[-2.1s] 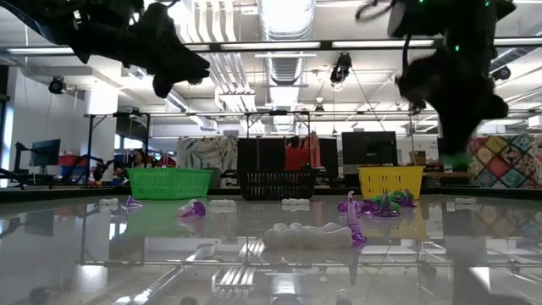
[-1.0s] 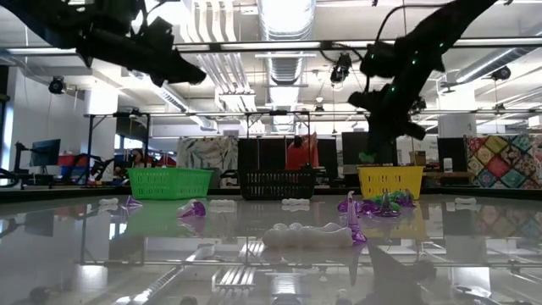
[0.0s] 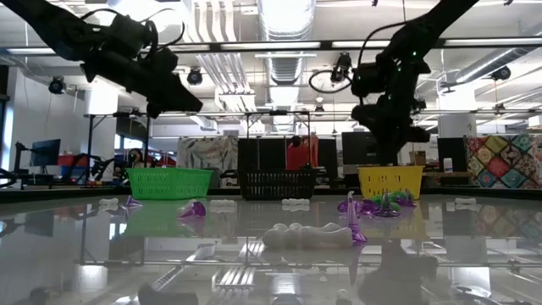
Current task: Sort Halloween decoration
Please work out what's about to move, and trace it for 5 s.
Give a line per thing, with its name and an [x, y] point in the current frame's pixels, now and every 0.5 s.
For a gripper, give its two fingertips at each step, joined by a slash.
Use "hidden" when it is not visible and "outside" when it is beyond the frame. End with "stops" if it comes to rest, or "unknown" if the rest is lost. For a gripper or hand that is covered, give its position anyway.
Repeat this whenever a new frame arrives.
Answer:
purple plastic toy: [133, 202] [133, 202] [133, 202] [133, 202] [133, 202] [133, 202] [133, 202] [179, 158] [236, 103] [255, 135] hidden
robot's left gripper: [199, 108]/[201, 106] [212, 95]/[211, 90] [212, 89]/[210, 84] [140, 153]/[138, 148] [146, 162]/[143, 158] [139, 187]/[135, 186] [133, 207]/[128, 208] [139, 194]/[138, 194] [233, 92]/[233, 92] [258, 141]/[258, 141] [255, 146]/[257, 146]
robot's right gripper: [382, 165]/[382, 165] [353, 134]/[353, 134] [344, 90]/[344, 90] [340, 90]/[340, 90] [329, 92]/[329, 92] [328, 100]/[328, 100] [329, 101]/[329, 101] [329, 101]/[329, 101] [329, 101]/[329, 101] [330, 103]/[330, 103] [332, 106]/[332, 106]

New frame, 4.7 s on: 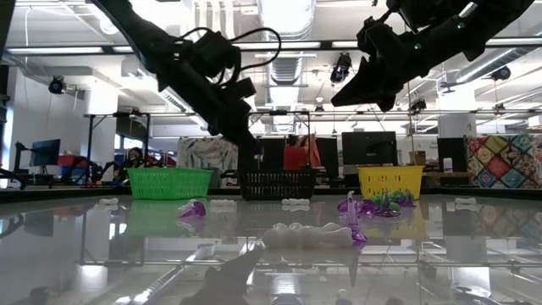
white vampire teeth: [465, 201] [465, 201] [465, 201] [465, 201] [465, 201] [462, 193] [401, 138] [290, 76] [231, 89] [194, 117] hidden
robot's left gripper: [257, 150]/[258, 151] [255, 127]/[257, 126] [237, 59]/[236, 55] [215, 42]/[214, 37] [215, 47]/[213, 43] [215, 48]/[213, 44] [214, 52]/[214, 49] [198, 37]/[201, 34] [169, 11]/[170, 6] [161, 18]/[163, 13] [161, 22]/[163, 17]
robot's right gripper: [331, 105]/[331, 105] [334, 109]/[334, 109] [421, 150]/[421, 150] [457, 159]/[458, 159] [462, 191]/[468, 188] [469, 208]/[469, 208] [414, 151]/[414, 151] [272, 53]/[272, 53] [225, 92]/[225, 92] [191, 122]/[191, 122] [185, 132]/[188, 133]

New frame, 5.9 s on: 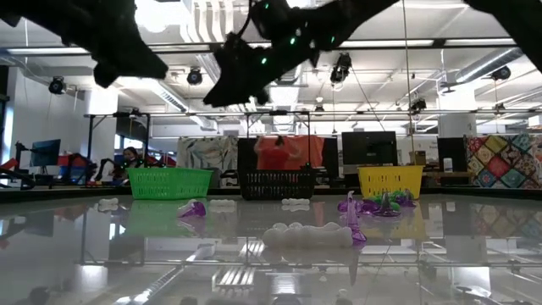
white vampire teeth: [108, 202] [108, 202] [108, 202] [121, 186] [153, 146] [175, 129] [181, 145] hidden hidden hidden hidden
robot's left gripper: [165, 78]/[167, 73] [118, 159]/[123, 156] [106, 186]/[111, 185] [107, 203]/[111, 204] [122, 189]/[122, 189] [184, 105]/[184, 105] [180, 147]/[180, 147] [177, 151]/[182, 151] [198, 123]/[202, 122] [220, 91]/[224, 89] [223, 86]/[226, 85]
robot's right gripper: [205, 101]/[211, 104] [223, 77]/[227, 80] [223, 78]/[227, 81] [224, 80]/[227, 82] [232, 85]/[234, 87] [254, 80]/[256, 83] [256, 81]/[259, 85] [256, 81]/[259, 86] [309, 126]/[312, 130] [415, 142]/[420, 145] outside

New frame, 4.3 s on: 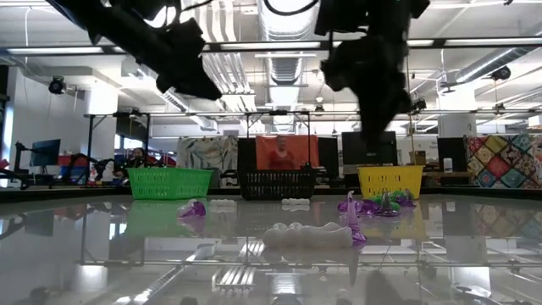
purple plastic toy: hidden hidden hidden hidden hidden [509, 206] [509, 206] [504, 205] [502, 204] [481, 167] [391, 87]
robot's left gripper: [216, 98]/[220, 96] [223, 87]/[226, 85] [223, 86]/[226, 84] stops
robot's right gripper: [369, 142]/[373, 145] [501, 156]/[504, 155] outside outside outside [498, 179]/[498, 179] [488, 170]/[483, 171] [524, 212]/[500, 209] [518, 217]/[515, 216] [497, 180]/[497, 180] [393, 95]/[393, 95]

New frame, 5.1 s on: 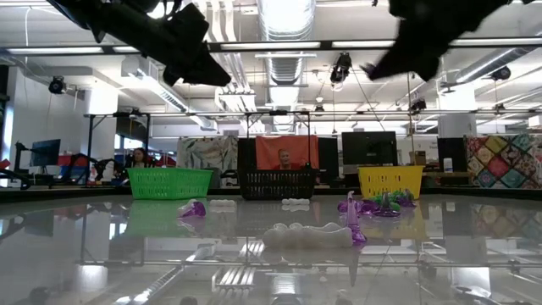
purple plastic toy: [369, 69] [305, 113] [279, 147] hidden hidden hidden hidden hidden hidden hidden hidden
robot's left gripper: [225, 83]/[228, 81] [228, 70]/[232, 68] [228, 69]/[231, 67] [229, 68]/[232, 65] [229, 67]/[232, 63] [219, 85]/[215, 79] [219, 145]/[214, 142] [224, 145]/[220, 142] [210, 166]/[205, 166] [220, 187]/[217, 190] [219, 197]/[217, 201]
robot's right gripper: [366, 79]/[366, 79] [304, 116]/[304, 116] [279, 147]/[279, 147] [272, 145]/[279, 145] [289, 101]/[294, 103] [334, 94]/[335, 99] [360, 116]/[356, 120] [333, 116]/[330, 119] [330, 111]/[327, 115] [327, 107]/[324, 111] [326, 106]/[324, 110]

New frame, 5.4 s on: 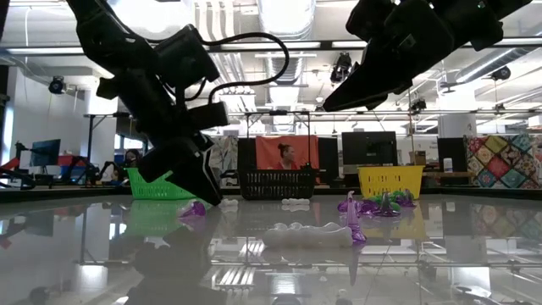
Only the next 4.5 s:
white vampire teeth: [220, 202] [219, 202] [230, 158] [237, 111] [238, 94] [238, 94] [238, 94] [238, 94] [233, 96] [201, 103]
robot's left gripper: [217, 201]/[216, 204] [215, 202]/[215, 202] [229, 160]/[229, 160] [234, 107]/[234, 107] [235, 95]/[235, 95] [235, 94]/[235, 94] [235, 94]/[235, 94] [235, 94]/[235, 94] [235, 95]/[235, 95] [194, 94]/[194, 94]
robot's right gripper: [326, 106]/[324, 110] [326, 106]/[324, 110] [325, 105]/[323, 109] [325, 105]/[323, 109] [325, 105]/[323, 109] [325, 105]/[323, 109] [325, 105]/[323, 109] [325, 105]/[323, 108] [318, 93]/[316, 97] [317, 92]/[315, 97]

